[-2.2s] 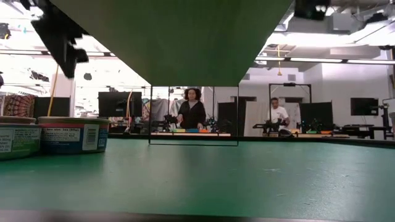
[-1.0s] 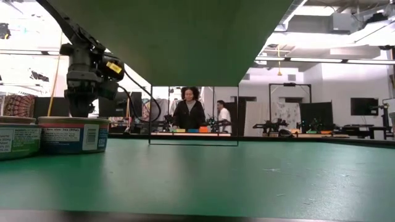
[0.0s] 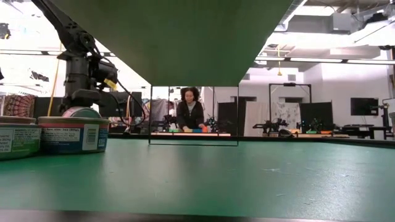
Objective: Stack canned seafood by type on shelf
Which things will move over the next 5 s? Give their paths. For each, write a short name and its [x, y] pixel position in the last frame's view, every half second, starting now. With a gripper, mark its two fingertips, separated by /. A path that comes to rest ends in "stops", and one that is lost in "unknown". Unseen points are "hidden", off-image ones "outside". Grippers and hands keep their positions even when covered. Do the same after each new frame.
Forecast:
silver-lidded seafood can: [81, 125] [91, 126] [100, 125] [108, 114] [112, 87] [116, 60] hidden hidden hidden hidden hidden
robot's left gripper: [79, 133]/[79, 133] [97, 103]/[97, 103] [116, 88]/[124, 82] [112, 114]/[121, 112] [109, 116]/[111, 114] [117, 53]/[116, 48] outside outside outside outside outside
robot's right gripper: outside outside outside outside outside outside outside/[258, 4] outside/[258, 5] outside/[257, 3] stops

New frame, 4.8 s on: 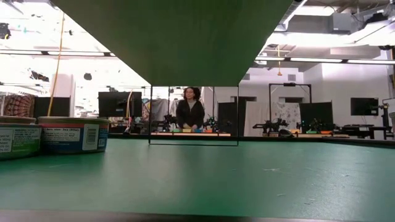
wooden shelf with black wire legs: [184, 41] [184, 41] [184, 41] [184, 41] [186, 41] [192, 41] stops
robot's left gripper: outside outside [99, 8]/outside [78, 96]/[78, 86] [83, 112]/[85, 106] [88, 116]/[87, 109] [79, 106]/[78, 97] [81, 113]/[82, 105] [81, 126]/[83, 118] [83, 131]/[83, 130] [82, 133]/[82, 133]
robot's right gripper: outside/[257, 2] outside outside outside outside outside outside outside stops

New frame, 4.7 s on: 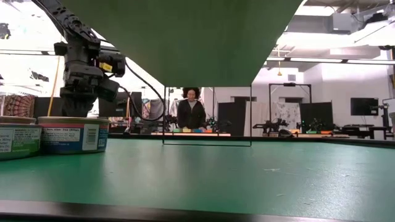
blue and pink seafood can: hidden hidden [83, 125] [83, 125] [81, 125] [107, 80] hidden hidden hidden hidden hidden
robot's left gripper: [86, 131]/[86, 131] [91, 121]/[91, 121] [107, 86]/[112, 81] [89, 94]/[98, 87] [87, 112]/[96, 108] [104, 88]/[108, 86] outside outside outside outside outside
robot's right gripper: outside outside outside outside outside outside outside/[258, 5] [252, 14]/[254, 19] [240, 6]/[243, 13] [234, 6]/[237, 14] [234, 6]/[237, 13]

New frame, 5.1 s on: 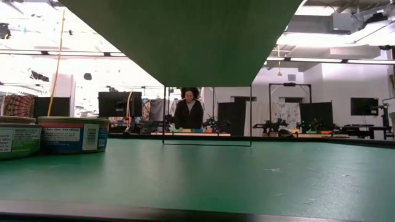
blue and pink seafood can: hidden hidden hidden hidden [389, 125] [381, 142] [382, 139] [383, 132] [386, 127] [389, 127] [385, 127]
robot's right gripper: [234, 5]/[237, 13] outside/[300, 6] outside outside outside [347, 104]/[346, 105] [377, 118]/[371, 126] [374, 137]/[374, 137] [359, 131]/[359, 132] outside outside/[381, 89]

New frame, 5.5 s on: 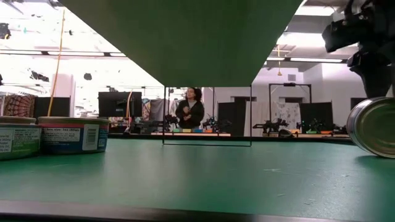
blue and pink seafood can: [380, 128] [377, 127] [364, 69] hidden hidden hidden hidden hidden hidden hidden hidden
robot's left gripper: outside outside outside outside outside outside outside outside outside outside [103, 48]/[101, 34]
robot's right gripper: outside/[378, 108] outside/[376, 116] [379, 63]/[356, 63] outside outside outside outside outside outside outside outside

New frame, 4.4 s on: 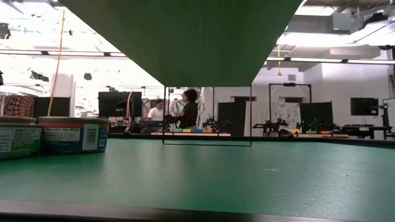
blue and pink seafood can: [73, 135] [73, 135] [73, 135] [73, 135] [73, 135] [74, 135] [79, 132] [93, 123] stops
robot's left gripper: outside [117, 37]/[116, 21] [84, 77]/[75, 63] [80, 123]/[84, 110] [89, 125]/[93, 116] [89, 122]/[90, 119] [84, 128]/[85, 127] [75, 127]/[75, 127] [93, 92]/[99, 85] [93, 83]/[115, 71] [67, 101]/[91, 97]
robot's right gripper: outside outside outside/[298, 5] [298, 16]/[297, 34] [294, 19]/[295, 36] [294, 19]/[295, 36] [293, 17]/[294, 35] [290, 14]/[291, 32] [289, 15]/[291, 33] [285, 19]/[288, 35] [285, 20]/[287, 34]

